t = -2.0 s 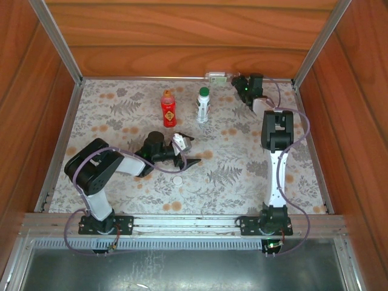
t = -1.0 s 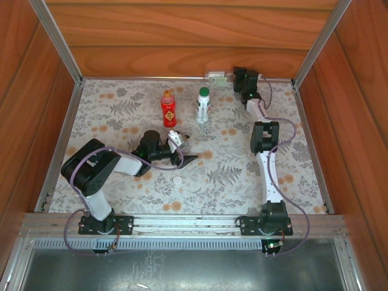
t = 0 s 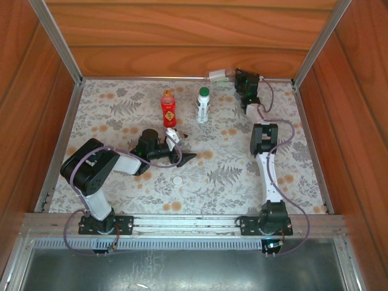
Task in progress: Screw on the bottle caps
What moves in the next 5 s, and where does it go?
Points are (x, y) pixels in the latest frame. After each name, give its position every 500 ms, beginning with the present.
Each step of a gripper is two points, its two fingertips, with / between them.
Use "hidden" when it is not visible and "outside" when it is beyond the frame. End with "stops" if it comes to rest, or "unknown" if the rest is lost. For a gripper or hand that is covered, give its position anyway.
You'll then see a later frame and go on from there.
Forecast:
clear plastic bottle: (222, 76) (222, 85) (223, 90) (224, 93) (224, 96) (227, 99) (232, 103) (226, 108) (208, 113) (196, 115) (194, 116)
robot's left gripper: (188, 136)/(196, 154) (188, 136)/(195, 154) (188, 135)/(195, 154) (188, 135)/(195, 154) (187, 136)/(195, 154) (187, 137)/(195, 155) (186, 136)/(194, 155) (182, 127)/(193, 143) (181, 111)/(196, 119) (189, 108)/(200, 111) (191, 108)/(199, 110)
robot's right gripper: (238, 70)/(238, 75) (237, 76)/(238, 80) (243, 85)/(244, 91) (234, 77)/(245, 88) (222, 79)/(238, 86) (225, 96)/(243, 101) (231, 108)/(241, 111) (220, 117)/(230, 116) (205, 124)/(213, 119) (194, 127)/(203, 121) (192, 128)/(203, 119)

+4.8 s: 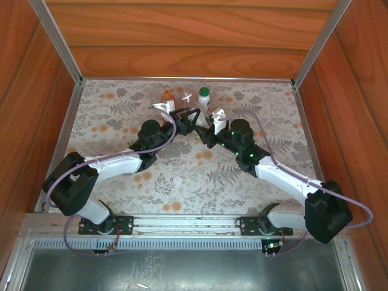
clear plastic bottle: (196, 115) (192, 119) (179, 137) (174, 144) (175, 146) (175, 148) (175, 149) (173, 150) (170, 150) stops
robot's left gripper: (191, 108)/(199, 110) (187, 112)/(196, 116) (177, 129)/(186, 138) (173, 136)/(181, 145) (175, 139)/(182, 148) (174, 138)/(183, 150) (175, 139)/(184, 150) (176, 139)/(184, 150) (171, 140)/(178, 151) (166, 140)/(173, 150) (167, 140)/(174, 149)
robot's right gripper: (193, 127)/(202, 120) (189, 131)/(204, 118) (189, 145)/(200, 130) (182, 151)/(194, 138) (172, 136)/(182, 129) (173, 137)/(179, 132) (170, 139)/(176, 133) (169, 141)/(180, 131) (179, 157)/(190, 144) (176, 186)/(183, 173) (176, 186)/(181, 175)

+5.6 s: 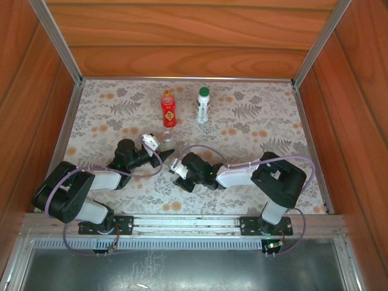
clear plastic bottle: (168, 149) (170, 149) (174, 149) (178, 151) (179, 152) stops
white bottle cap: (177, 180) (187, 172) (194, 161) (193, 150) (186, 144) (179, 138) (180, 139) (180, 139) (180, 139) hidden (181, 140)
robot's left gripper: (167, 140)/(174, 149) (169, 140)/(175, 149) (176, 142)/(181, 152) (180, 143)/(183, 154) (181, 145)/(184, 156) stops
robot's right gripper: (174, 183)/(178, 176) (182, 179)/(187, 173) (195, 165)/(201, 160) (192, 151)/(199, 146) (181, 141)/(187, 135) (176, 141)/(182, 135) (175, 142)/(181, 135) (178, 142)/(183, 135) (176, 142)/(182, 135) (175, 144)/(184, 133) (178, 133)/(187, 127)

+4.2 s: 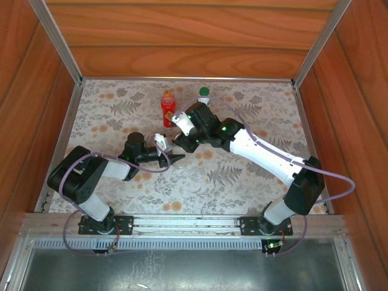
robot's right gripper: (176, 143)/(183, 134) (174, 142)/(185, 130) (180, 133)/(187, 128) (180, 137)/(187, 132) (180, 139)/(187, 134) (180, 139)/(186, 135) (182, 142)/(186, 140) (180, 139)/(187, 136) stops

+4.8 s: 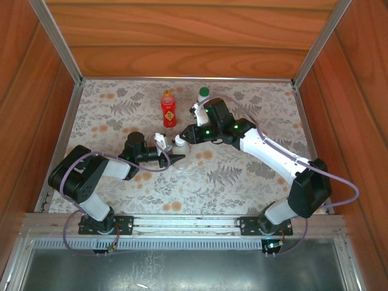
clear plastic bottle: (181, 153) (181, 154) (181, 154) (181, 155) (181, 155) (181, 158) (181, 159) (181, 159) (182, 161) stops
white bottle cap: (180, 139) (180, 140) (181, 140) (181, 141) (181, 141) (181, 143) (181, 145) (181, 146) (182, 147) stops
robot's left gripper: (183, 145)/(185, 156) (183, 146)/(185, 157) (183, 146)/(185, 157) (183, 147)/(185, 158) (183, 146)/(185, 157) (184, 152)/(185, 162) (184, 153)/(185, 163) (184, 154)/(185, 163) (184, 155)/(185, 165) stops
robot's right gripper: (182, 138)/(187, 138) (182, 137)/(187, 137) (185, 139)/(190, 138) (187, 142)/(190, 141) (186, 139)/(187, 139) (182, 137)/(191, 133) (175, 143)/(187, 134) (178, 145)/(184, 140) (179, 148)/(184, 143) (180, 153)/(182, 146) (180, 152)/(182, 146)

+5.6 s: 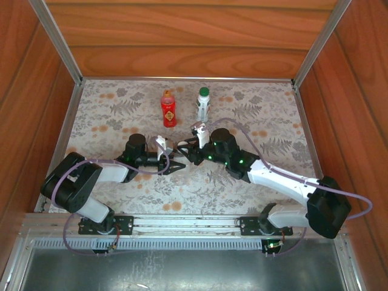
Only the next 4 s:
robot's right gripper: (178, 149)/(184, 144) (182, 154)/(185, 148) (182, 155)/(192, 144) (181, 131)/(197, 125) (180, 143)/(193, 139) (179, 146)/(190, 142) (179, 147)/(188, 142) (181, 152)/(185, 145) (183, 152)/(184, 146)

